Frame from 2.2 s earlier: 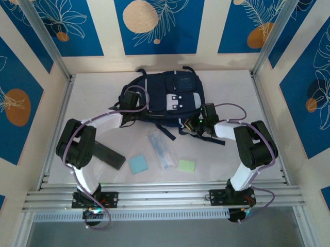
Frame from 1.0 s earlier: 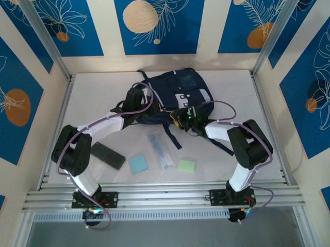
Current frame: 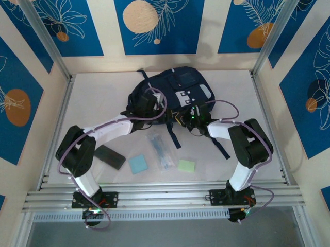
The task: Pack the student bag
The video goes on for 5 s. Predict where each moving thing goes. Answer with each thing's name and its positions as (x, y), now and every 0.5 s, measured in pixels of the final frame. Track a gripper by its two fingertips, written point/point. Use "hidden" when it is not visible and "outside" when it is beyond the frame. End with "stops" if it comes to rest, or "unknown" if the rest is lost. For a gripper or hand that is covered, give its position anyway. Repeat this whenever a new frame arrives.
robot's left gripper: (163, 114)/(170, 113) (160, 117)/(169, 117) (161, 115)/(172, 116) (160, 117)/(171, 118) (159, 118)/(163, 118) (157, 115)/(157, 115) (147, 116)/(147, 116) (150, 109)/(156, 108) (153, 116)/(157, 116) (155, 119)/(159, 118) (157, 120)/(157, 120)
robot's right gripper: (176, 117)/(176, 118) (184, 112)/(189, 118) (198, 109)/(204, 116) (196, 109)/(201, 116) (194, 110)/(199, 117) (194, 111)/(198, 117) (195, 113)/(198, 117) stops

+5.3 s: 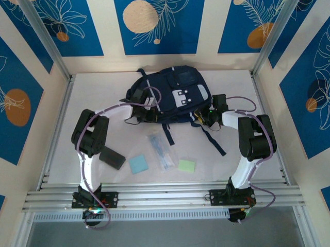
navy backpack: (170, 95) (173, 95) (177, 97) (177, 97) (177, 96) stops
robot's left gripper: (155, 120)/(155, 120) (157, 117)/(157, 117) (169, 113)/(169, 113) (168, 114)/(168, 114) (156, 110)/(156, 110) (161, 115)/(161, 115) (157, 112)/(157, 112) (163, 113)/(163, 113) (162, 116)/(162, 116) (159, 117)/(159, 117) (149, 110)/(149, 110)
robot's right gripper: (196, 114)/(199, 118) (192, 107)/(198, 115) (178, 117)/(185, 127) (177, 116)/(177, 117) (180, 116)/(180, 117) (183, 118)/(183, 118) (184, 116)/(186, 118) (175, 105)/(179, 111) (168, 109)/(171, 116) (171, 113)/(171, 113) (176, 109)/(176, 109)

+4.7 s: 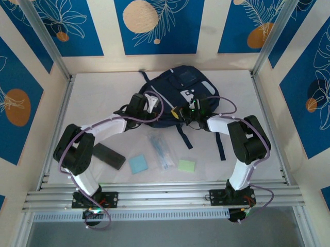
navy backpack: (178, 97) (180, 98) (182, 101) (181, 110) stops
robot's left gripper: (157, 115)/(157, 115) (144, 104)/(144, 104) (162, 112)/(162, 112) (181, 127)/(181, 127) (182, 126)/(182, 126) (182, 125)/(182, 125) (182, 125)/(182, 125) (173, 127)/(173, 127) (155, 114)/(155, 114) (149, 106)/(155, 107) (135, 103)/(152, 104)
robot's right gripper: (173, 111)/(173, 111) (179, 109)/(179, 109) (198, 103)/(198, 103) (209, 102)/(214, 110) (197, 114)/(203, 123) (191, 121)/(197, 131) (191, 123)/(195, 130) (194, 121)/(195, 121) (196, 120)/(197, 121) (193, 117)/(197, 122) (178, 131)/(188, 135)

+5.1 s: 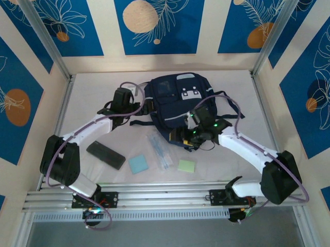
clear packet of blue pens: (161, 151) (161, 151) (161, 151) (160, 151) (157, 147) (175, 123) (213, 114) (218, 118) (223, 122) (226, 125) hidden
robot's left gripper: (133, 105)/(149, 104) (124, 116)/(139, 111) (122, 116)/(136, 110) (120, 114)/(134, 108) (116, 112)/(130, 106) (123, 109)/(136, 106) (166, 112)/(178, 119) (178, 119)/(186, 130) (181, 123)/(182, 123) (180, 105)/(180, 105) (182, 101)/(182, 101)
robot's right gripper: (172, 139)/(184, 142) (152, 155)/(170, 150) (155, 157)/(171, 150) (156, 156)/(164, 152) (153, 152)/(159, 150) (170, 125)/(174, 126) (210, 117)/(214, 120) (221, 126)/(224, 129) (220, 126)/(223, 129) (218, 124)/(221, 127) (192, 115)/(195, 118)

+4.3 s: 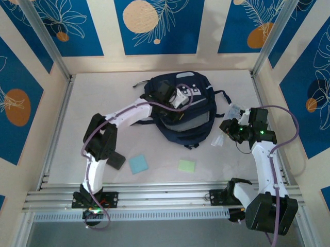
navy backpack: (181, 108) (180, 107) (180, 106) (178, 105) (176, 103) (173, 103) stops
black pencil case: (106, 155) (106, 155) (106, 155) (106, 155) (106, 155) (106, 155) (106, 155) (106, 155) (106, 155) (106, 155) (112, 145)
robot's left gripper: (181, 115)/(181, 115) (181, 102)/(182, 102) (183, 100)/(183, 100) (181, 96)/(181, 96) (180, 95)/(180, 95) (176, 101)/(176, 101) (145, 106)/(162, 108) (107, 138)/(125, 132) (91, 157)/(107, 146) (97, 157)/(110, 145) (101, 152)/(110, 143)
robot's right gripper: (221, 126)/(224, 129) (203, 121)/(206, 124) (182, 107)/(185, 111) (175, 96)/(177, 102) (178, 99)/(183, 110) (192, 113)/(204, 124) (194, 115)/(207, 124) (181, 120)/(197, 125) (180, 122)/(196, 126) stops

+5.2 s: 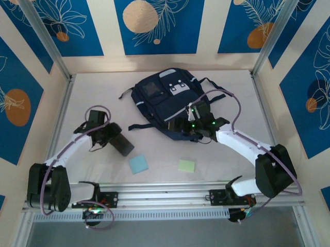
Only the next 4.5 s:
black pencil case: (116, 139) (141, 124) (143, 122) (160, 119) (201, 111) (219, 111) (220, 112) (216, 112) (189, 110) hidden
robot's left gripper: (109, 139)/(118, 131) (135, 121)/(144, 115) (139, 120)/(148, 114) (138, 108)/(152, 101) (167, 106)/(180, 108) (176, 113)/(187, 122) (180, 118)/(180, 118) (176, 101)/(177, 102) (183, 99)/(183, 99) (184, 98)/(184, 98)
robot's right gripper: (171, 126)/(187, 128) (150, 131)/(161, 131) (150, 133)/(154, 133) (165, 128)/(168, 129) (206, 119)/(209, 122) (219, 123)/(221, 126) (218, 123)/(221, 126) (213, 124)/(215, 126) (189, 121)/(191, 124) (174, 107)/(176, 110)

